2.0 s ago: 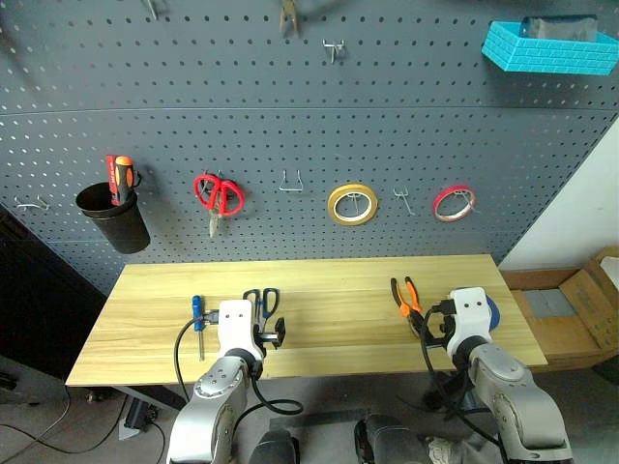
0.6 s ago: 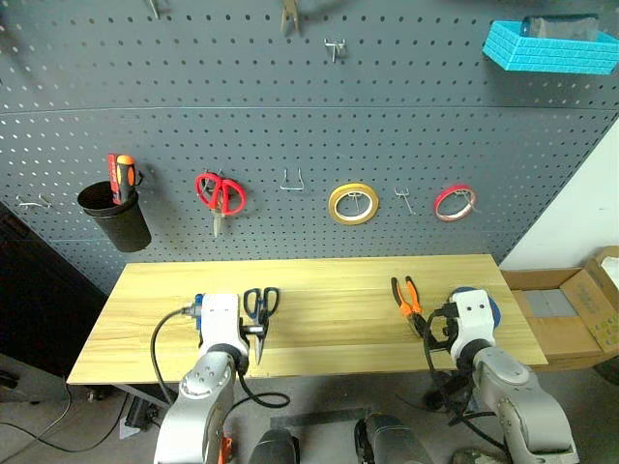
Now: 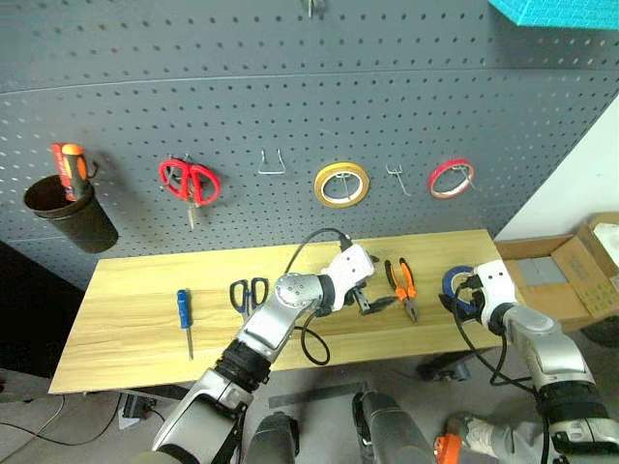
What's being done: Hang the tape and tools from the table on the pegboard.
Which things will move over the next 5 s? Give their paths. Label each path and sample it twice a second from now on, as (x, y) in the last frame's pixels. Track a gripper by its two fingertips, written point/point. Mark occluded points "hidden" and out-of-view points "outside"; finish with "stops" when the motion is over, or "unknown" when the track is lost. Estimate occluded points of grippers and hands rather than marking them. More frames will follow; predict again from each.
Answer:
blue tape roll: (466, 289) (474, 274) (471, 272) (452, 268) (435, 216) (415, 205) (400, 201) (404, 189) (410, 181) (409, 176) (413, 169)
orange and black pliers: (403, 288) (408, 274) (408, 272) (411, 271) (404, 286) (406, 291) (406, 291) (404, 285) (409, 279) (409, 275) (408, 271)
blue-handled scissors: (250, 308) (246, 293) (245, 291) (248, 292) (251, 306) (255, 308) (255, 308) (251, 305) (251, 298) (249, 294) (248, 290)
blue screwdriver: (186, 320) (179, 307) (177, 305) (180, 306) (189, 316) (193, 316) (193, 316) (189, 315) (187, 309) (184, 306) (181, 304)
left gripper: (378, 259)/(398, 298) (392, 276)/(403, 319) (389, 265)/(402, 306) (381, 264)/(399, 308) (323, 245)/(354, 275) (317, 237)/(350, 265) (320, 231)/(352, 260) (312, 279)/(337, 314) (314, 274)/(339, 310) (307, 278)/(334, 313) (302, 281)/(330, 315)
right gripper: (439, 295)/(481, 282) (435, 282)/(478, 271) (451, 277)/(468, 273) (429, 283)/(441, 277) (403, 243)/(413, 232) (392, 231)/(400, 219) (384, 246)/(419, 217) (387, 289)/(421, 272) (393, 272)/(425, 262) (395, 267)/(422, 260) (397, 262)/(419, 258)

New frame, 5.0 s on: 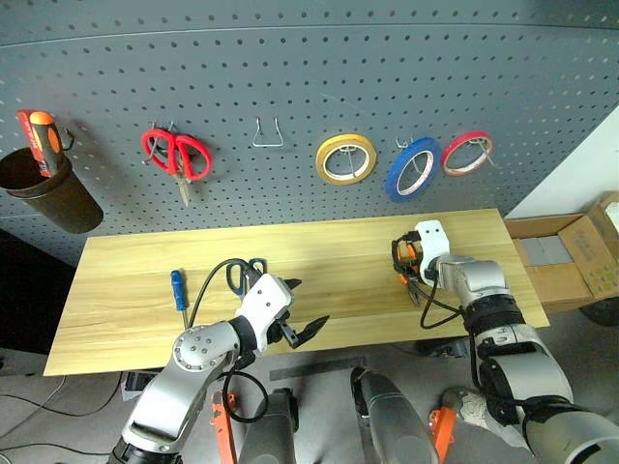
blue tape roll: (413, 169) (419, 170) (426, 171) (427, 172) (427, 173) (425, 172) (426, 171) (426, 169) (430, 168) (430, 167) (435, 165)
orange and black pliers: (408, 271) (372, 175) (336, 79) (304, 43) (300, 56) (305, 65) (304, 65) (303, 64) (303, 70) (299, 81) (293, 94)
blue-handled scissors: (248, 290) (251, 289) (254, 288) (257, 287) (257, 286) (257, 286) (257, 284) stops
blue screwdriver: (181, 304) (184, 300) (187, 296) (190, 295) (191, 294) hidden hidden hidden hidden (191, 289) (191, 289)
left gripper: (302, 281)/(330, 315) (269, 252)/(306, 275) (236, 223)/(281, 235) (240, 192)/(286, 204) (257, 179)/(298, 193) (250, 178)/(293, 192) (245, 182)/(288, 195) (239, 185)/(283, 197) (231, 186)/(276, 198) (220, 186)/(266, 198) (216, 185)/(262, 198)
right gripper: (397, 262)/(419, 258) (353, 166)/(390, 153) (310, 69)/(362, 48) (275, 31)/(332, 13) (273, 48)/(326, 35) (280, 63)/(330, 52) (279, 60)/(329, 50) (278, 57)/(328, 49) (277, 63)/(328, 55) (273, 76)/(323, 67) (267, 88)/(319, 74)

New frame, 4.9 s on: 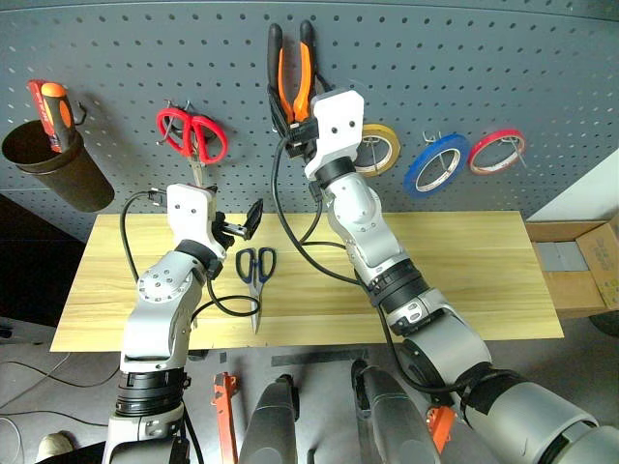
blue tape roll: (436, 165) (431, 165) (422, 164) (419, 165) (416, 165) (414, 165) (419, 169) (412, 185) (407, 191) stops
orange and black pliers: (293, 89) (292, 112) (279, 110) (274, 112) (270, 114) (267, 114) (274, 117) (283, 137) (287, 145) stops
blue-handled scissors: (256, 280) (256, 280) (253, 280) (251, 282) (250, 284) (246, 282) (263, 267) (238, 198) (219, 195) (214, 199) (211, 200)
left gripper: (216, 186)/(262, 198) (217, 183)/(263, 195) (235, 223)/(280, 234) (230, 258)/(276, 264) (224, 293)/(272, 294) (238, 293)/(252, 293) (249, 280)/(258, 284) (221, 219)/(232, 224) (208, 223)/(219, 227) (201, 226)/(219, 229) (194, 225)/(220, 226)
right gripper: (268, 85)/(317, 73) (264, 100)/(324, 78) (329, 201)/(369, 163) (328, 260)/(355, 218) (327, 319)/(341, 273) (328, 321)/(342, 274) (347, 291)/(369, 245) (345, 241)/(378, 197) (346, 230)/(380, 187) stops

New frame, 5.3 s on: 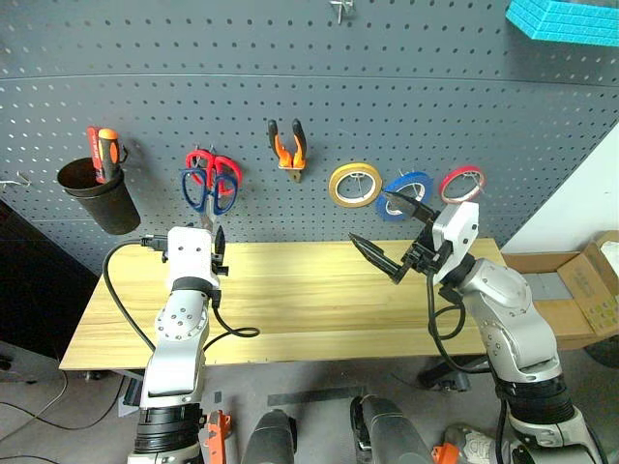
blue tape roll: (404, 196) (408, 191) (411, 182) (419, 174) (422, 173) (425, 173) (427, 174) (426, 180) (426, 185) (427, 187) (428, 191)
orange and black pliers: (288, 151) (285, 143) (281, 132) (279, 121) (280, 119) (281, 118) (288, 117) (297, 122) (298, 127) (298, 130) (304, 135)
blue-handled scissors: (209, 200) (205, 181) (198, 172) (192, 163) (191, 162) (190, 161) (198, 159) (210, 160) (211, 164) (212, 166) (220, 169)
blue screwdriver: hidden hidden hidden (187, 294) (187, 295) (187, 295) (175, 237) (99, 106) (53, 88) (71, 136) (97, 159)
left gripper: (190, 224)/(221, 224) (173, 241)/(217, 244) (159, 261)/(206, 264) (145, 274)/(195, 276) (159, 281)/(193, 283) (173, 288)/(192, 290) (169, 232)/(181, 233) (88, 95)/(107, 98) (40, 82)/(63, 83) (39, 127)/(84, 124) (51, 144)/(115, 139)
right gripper: (348, 233)/(382, 190) (326, 254)/(355, 208) (298, 278)/(319, 229) (275, 296)/(291, 245) (279, 291)/(296, 240) (283, 285)/(302, 236) (274, 254)/(300, 207) (259, 205)/(296, 162) (258, 190)/(298, 150) (262, 194)/(297, 152) (280, 209)/(312, 166)

